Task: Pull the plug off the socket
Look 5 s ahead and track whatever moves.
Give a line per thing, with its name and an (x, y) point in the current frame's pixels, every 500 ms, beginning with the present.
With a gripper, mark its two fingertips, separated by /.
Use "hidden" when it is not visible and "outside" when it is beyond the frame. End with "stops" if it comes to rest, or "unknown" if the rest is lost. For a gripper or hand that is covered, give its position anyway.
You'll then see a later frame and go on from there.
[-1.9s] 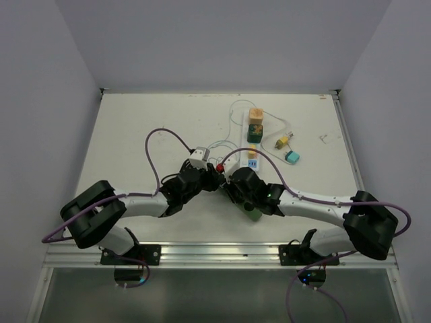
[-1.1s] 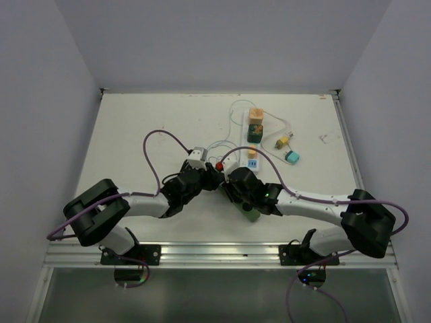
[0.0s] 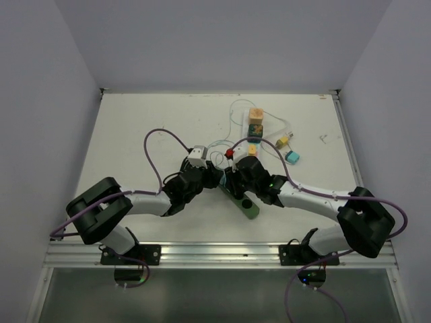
light blue charger plug: hidden hidden hidden (260, 162) (244, 156) (228, 151) (220, 156) (221, 163) (220, 165) (219, 165) hidden
teal charger with cable: (223, 180) hidden (224, 179) (223, 178) (222, 179) (221, 179) (219, 180) (215, 180) (215, 179) (214, 179) hidden
robot's left gripper: (216, 172)/(222, 172) (216, 172)/(221, 172) (217, 172)/(222, 173) (217, 172)/(223, 173) (214, 174)/(220, 175) (212, 175)/(218, 176) (201, 175)/(217, 178) (190, 172)/(209, 175) (181, 180)/(201, 182) (173, 180)/(193, 180) (174, 181)/(194, 180)
robot's right gripper: (227, 184)/(232, 181) (222, 187)/(228, 183) (230, 174)/(236, 171) (265, 157)/(271, 157) (244, 156)/(249, 155) (220, 152)/(225, 151) (216, 147)/(225, 146) (227, 150)/(238, 148) (222, 178)/(229, 173) (217, 189)/(224, 182) (211, 182)/(217, 177)

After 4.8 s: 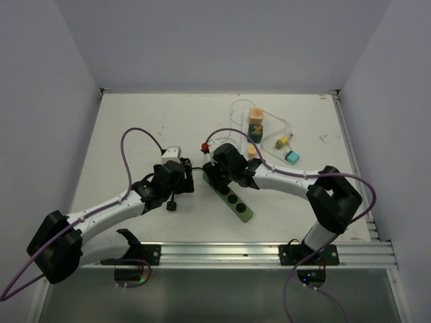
green power strip: (228, 195) (229, 199) (230, 200) (229, 201) (224, 201) (220, 200) (218, 198) (216, 198) (213, 198) (197, 200) (180, 207)
teal charger with cable: hidden hidden (215, 183) (215, 183) (213, 182) (211, 181) (210, 180) (209, 180) (208, 180) (210, 173) (216, 166)
robot's left gripper: (172, 181)/(192, 181) (179, 180)/(198, 180) (188, 181)/(206, 180) (195, 183)/(211, 178) (200, 182)/(210, 177) (200, 179)/(205, 175) (198, 176)/(203, 173) (197, 173)/(203, 171) (195, 174)/(200, 172) (194, 168)/(200, 166) (173, 184)/(179, 182)
robot's right gripper: (211, 183)/(219, 176) (212, 183)/(217, 178) (214, 188)/(219, 184) (214, 187)/(218, 183) (210, 185)/(215, 181) (207, 183)/(212, 180) (208, 180)/(212, 177) (208, 179)/(213, 176) (207, 180)/(211, 178) (207, 175)/(212, 172) (214, 168)/(219, 165)

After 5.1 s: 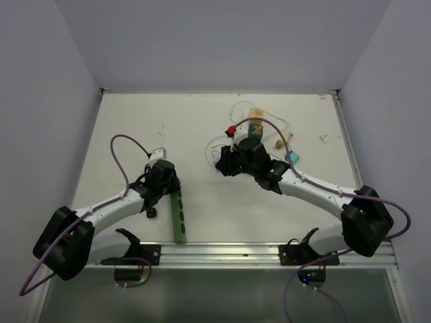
green power strip: (177, 209) (169, 191) (160, 161) (162, 145) (163, 138) stops
white power strip: (251, 142) (251, 142) (251, 142) (251, 142) (251, 142) (249, 144) (245, 149) (241, 154) (230, 177) (228, 189) (232, 192)
light blue charger plug: hidden (224, 164) (225, 164) (224, 162) (224, 161) (223, 161) (220, 162) (218, 163) (207, 170) (203, 175) (203, 177)
teal charger with cable: (218, 166) (214, 158) (213, 156) (212, 156) (212, 156) (211, 156) (209, 156) (206, 157) (195, 164) hidden (191, 173)
orange cube adapter: (256, 116) (256, 116) (256, 116) (256, 116) (256, 116) (254, 117) (248, 121) (242, 125) (223, 146) (218, 158) (221, 162)
dark green cube adapter: (255, 133) (255, 133) (255, 133) hidden (255, 133) (255, 133) hidden hidden (226, 171) (229, 176) (232, 178)
yellow and olive plug: (282, 142) (282, 142) (282, 142) (282, 142) hidden hidden hidden (282, 142) (274, 146) (271, 149) (271, 149)
turquoise plug adapter: (292, 157) hidden hidden hidden hidden hidden hidden hidden (284, 152) stops
robot's left gripper: (172, 183)/(178, 181) (159, 167)/(165, 164) (150, 140)/(155, 136) (142, 121)/(150, 115) (139, 121)/(155, 110) (150, 117)/(170, 109) (144, 154)/(164, 148) (141, 152)/(161, 147) (146, 151)/(166, 148) (183, 164)/(199, 167) (206, 146)/(223, 152)
robot's right gripper: (217, 165)/(223, 162) (211, 157)/(217, 155) (207, 159)/(221, 156) (209, 160)/(226, 155) (244, 152)/(260, 152) (247, 147)/(262, 147) (246, 152)/(256, 153) (242, 160)/(249, 159) (230, 186)/(236, 183) (236, 199)/(242, 195) (240, 200)/(246, 196)

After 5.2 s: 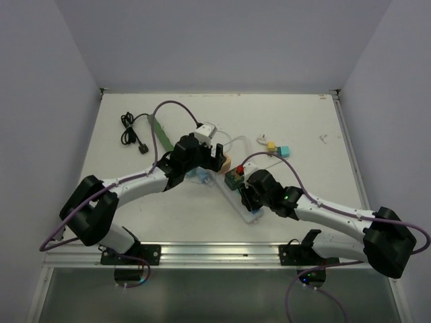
robot's left gripper: (209, 150)/(225, 158) (214, 156)/(228, 165) (215, 159)/(226, 167) (213, 158)/(225, 164) (212, 158)/(224, 165) (211, 159)/(223, 165) (208, 160)/(221, 166) stops
robot's right gripper: (242, 201)/(248, 197) (242, 202)/(248, 198) (242, 201)/(248, 197) (244, 195)/(250, 192) (242, 197)/(248, 192) (250, 182)/(256, 179) (261, 165)/(267, 166) (255, 161)/(263, 164) (259, 157)/(269, 162) (231, 170)/(244, 164) (227, 180)/(240, 168)

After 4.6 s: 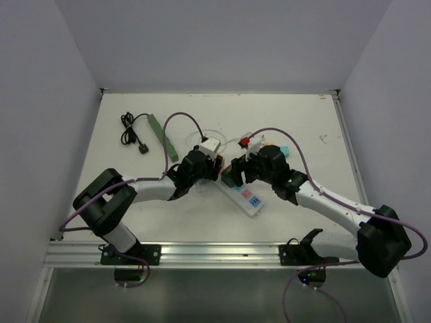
dark green cube adapter: (231, 176) (231, 175) (232, 175) (232, 174) (233, 174) (232, 174) (231, 174) (234, 172) (232, 173) (239, 170) (264, 162)
robot's right gripper: (228, 174)/(242, 164) (226, 183)/(239, 170) (225, 181)/(236, 172) (227, 178)/(238, 172) (228, 175)/(238, 171) (226, 179)/(237, 170) (228, 179)/(238, 168) (230, 174)/(242, 167) (224, 177)/(235, 167) (227, 175)/(238, 165) (260, 160)/(273, 159)

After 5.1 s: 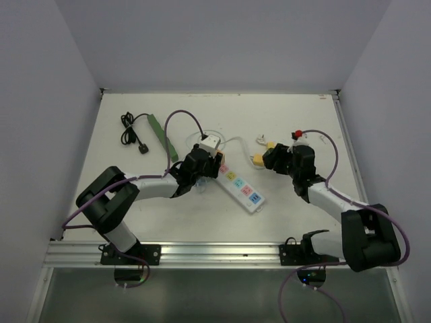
dark green cube adapter: (271, 159) (272, 164) (271, 172) (275, 174) (279, 176) hidden (279, 177) stops
robot's right gripper: (264, 158)/(276, 161) (266, 159)/(274, 165) (267, 159)/(279, 170) (276, 164)/(288, 175) (279, 168)/(293, 179) (252, 173)/(267, 170) (234, 194)/(244, 186) (233, 185)/(235, 183) (232, 183)/(234, 182) (233, 181)/(235, 180) (231, 178)/(232, 177)

